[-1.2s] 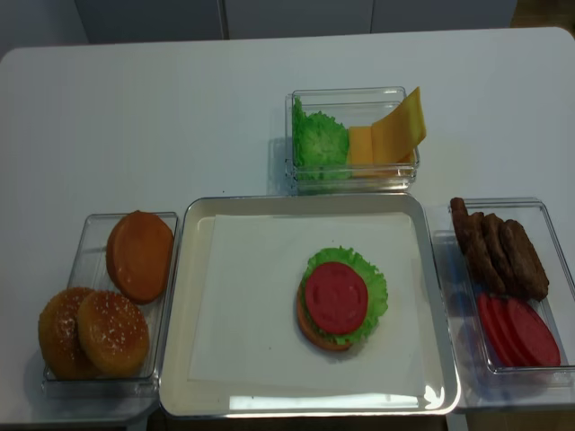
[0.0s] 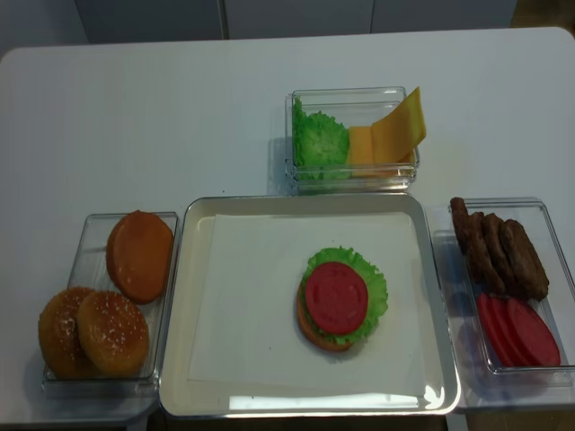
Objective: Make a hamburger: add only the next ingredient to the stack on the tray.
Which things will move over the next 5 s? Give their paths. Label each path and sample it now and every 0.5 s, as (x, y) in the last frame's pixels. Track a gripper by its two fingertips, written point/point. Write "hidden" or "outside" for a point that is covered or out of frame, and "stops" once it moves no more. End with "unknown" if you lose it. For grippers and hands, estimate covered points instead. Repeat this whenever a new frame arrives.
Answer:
brown burger patty: (464, 230) (464, 230) (464, 230) (464, 230) (464, 230) (465, 230) (470, 231) (475, 232) (484, 227) (462, 215) (391, 225)
black robot gripper: outside outside outside outside outside (453, 224)/(477, 217) (460, 224)/(480, 219) (467, 224)/(483, 220) (477, 221)/(491, 218) (456, 215)/(471, 211) (385, 226)/(399, 220)

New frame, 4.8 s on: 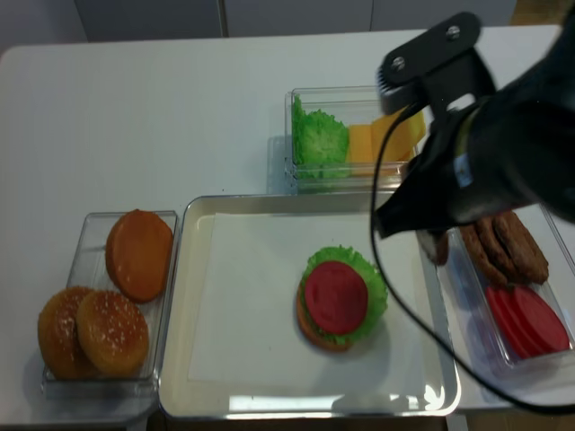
brown burger patty: (427, 218) (356, 233) (358, 256) (358, 264) (356, 273) (352, 280) stops
black robot gripper: (422, 218)/(437, 213) (347, 235)/(362, 229) (349, 259)/(363, 252) (348, 265)/(362, 257) (343, 274)/(364, 261) (330, 293)/(373, 258) (331, 287)/(388, 242) (409, 239)/(454, 211) (542, 178)/(566, 178) (566, 265)/(573, 267) (573, 316)/(573, 319)

